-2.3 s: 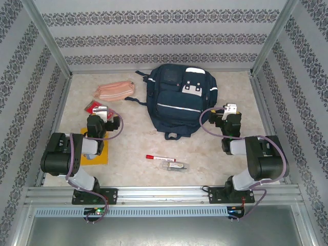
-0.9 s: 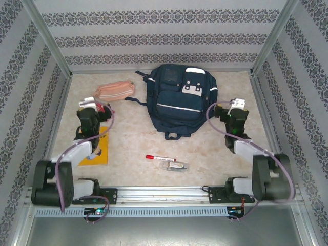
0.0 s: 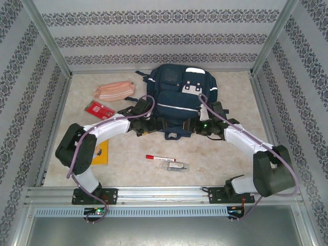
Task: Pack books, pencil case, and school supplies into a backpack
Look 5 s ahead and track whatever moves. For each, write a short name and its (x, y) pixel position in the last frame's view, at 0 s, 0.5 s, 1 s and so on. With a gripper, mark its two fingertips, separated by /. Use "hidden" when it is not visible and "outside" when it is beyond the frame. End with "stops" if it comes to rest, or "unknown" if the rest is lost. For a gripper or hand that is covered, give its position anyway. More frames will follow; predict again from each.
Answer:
left gripper: (145, 133)/(151, 128) (144, 130)/(151, 124) (141, 123)/(147, 119) (158, 125)/(164, 121) (178, 128)/(183, 124) (186, 126)/(189, 124) (182, 116)/(184, 114) (181, 126)/(185, 124) (182, 125)/(185, 123) (179, 122)/(182, 120) (176, 118)/(178, 117)
right gripper: (184, 127)/(186, 123) (180, 130)/(181, 126) (173, 138)/(172, 134) (196, 128)/(196, 124) (215, 125)/(217, 121) (215, 126)/(216, 123) (208, 125)/(209, 121) (214, 119)/(216, 116) (216, 120)/(218, 117) (210, 121)/(211, 118) (204, 123)/(205, 120)

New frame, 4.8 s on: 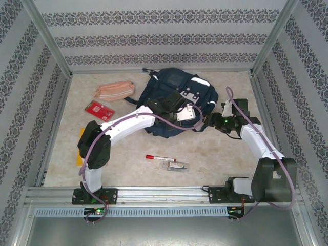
left gripper: (177, 120)/(179, 119) (176, 115)/(178, 113) (176, 116)/(178, 114) (174, 114)/(176, 112) (174, 113)/(176, 112) (174, 113)/(176, 112) (174, 113)/(176, 111) (174, 113)/(176, 111) (177, 114)/(179, 112) (179, 115)/(181, 114) (180, 119)/(182, 117)
right gripper: (204, 121)/(206, 118) (204, 126)/(204, 122) (204, 120)/(203, 117) (205, 116)/(204, 113) (203, 116)/(203, 114) (202, 116)/(202, 114) (201, 116)/(201, 113) (199, 115)/(199, 113) (190, 124)/(189, 122) (182, 132)/(182, 129) (189, 133)/(189, 130)

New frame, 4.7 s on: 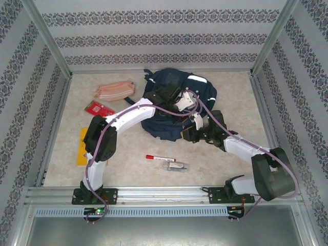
left gripper: (180, 116)/(182, 115) (181, 121)/(183, 119) (181, 122)/(183, 121) (181, 122)/(183, 121) (181, 122)/(183, 120) (175, 123)/(177, 121) (180, 126)/(182, 124) (178, 129)/(180, 128) (174, 134)/(175, 132) (170, 137)/(172, 135) (176, 138)/(177, 136)
right gripper: (181, 135)/(181, 132) (194, 132)/(195, 129) (199, 134)/(196, 127) (197, 134)/(193, 121) (190, 127)/(190, 121) (186, 119)/(186, 114) (185, 120)/(186, 116) (186, 121)/(186, 117) (189, 121)/(189, 118) (197, 125)/(195, 117) (193, 134)/(187, 121)

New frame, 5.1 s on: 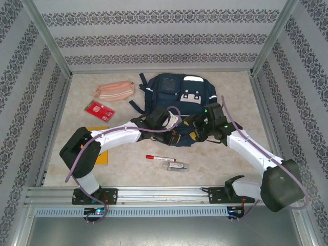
left gripper: (177, 138)/(179, 136) (174, 137)/(175, 135) (163, 132)/(165, 130) (173, 131)/(174, 129) (169, 133)/(170, 131) (166, 135)/(167, 132) (170, 138)/(169, 134) (171, 138)/(170, 135) (172, 140)/(171, 137) (176, 140)/(175, 138) (174, 138)/(173, 136)
right gripper: (191, 136)/(185, 122) (191, 134)/(188, 129) (197, 128)/(193, 123) (194, 134)/(187, 123) (190, 128)/(187, 122) (185, 131)/(184, 127) (181, 141)/(181, 135) (182, 137)/(181, 134) (182, 139)/(181, 136) stops

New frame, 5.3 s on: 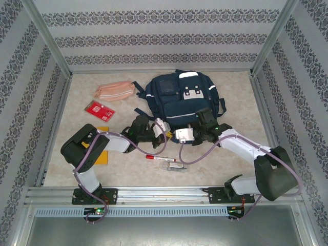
left gripper: (172, 136)/(171, 134) (157, 126)/(157, 124) (166, 127)/(165, 125) (164, 127)/(163, 125) (157, 118)/(155, 116) (149, 114)/(148, 111) (141, 130)/(141, 127) (127, 138)/(126, 134) (109, 140)/(112, 135) (95, 152)/(106, 145) (95, 152)/(105, 145)
right gripper: (184, 139)/(184, 136) (185, 138)/(185, 134) (174, 134)/(174, 129) (174, 131)/(174, 128) (181, 127)/(181, 122) (187, 127)/(187, 122) (185, 145)/(185, 141) (177, 150)/(175, 146) (169, 143)/(168, 139) (180, 130)/(179, 125) (201, 129)/(195, 117)

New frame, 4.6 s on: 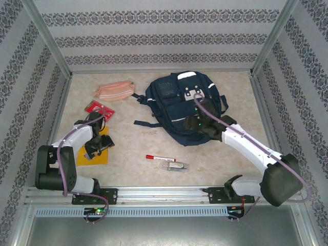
navy blue backpack: (185, 107) (185, 107) (180, 105) (177, 104) (185, 104) (191, 105) stops
yellow book: (93, 146) (93, 146) (93, 146) (93, 146) (93, 146) (98, 145) (109, 145) (114, 145) stops
left gripper: (95, 154)/(106, 147) (95, 152)/(105, 144) (96, 145)/(106, 138) (96, 153)/(107, 146) (96, 154)/(106, 147) (101, 153)/(111, 147) (110, 145)/(121, 140) (105, 147)/(114, 141) (99, 154)/(105, 148) stops
right gripper: (186, 126)/(186, 120) (204, 129)/(197, 117) (195, 114)/(192, 108) (189, 99)/(187, 96) (195, 105)/(194, 101) (199, 112)/(196, 107) (183, 122)/(182, 116) (148, 131)/(147, 126) (128, 138)/(125, 132) (129, 140)/(123, 134) (129, 140)/(124, 135)

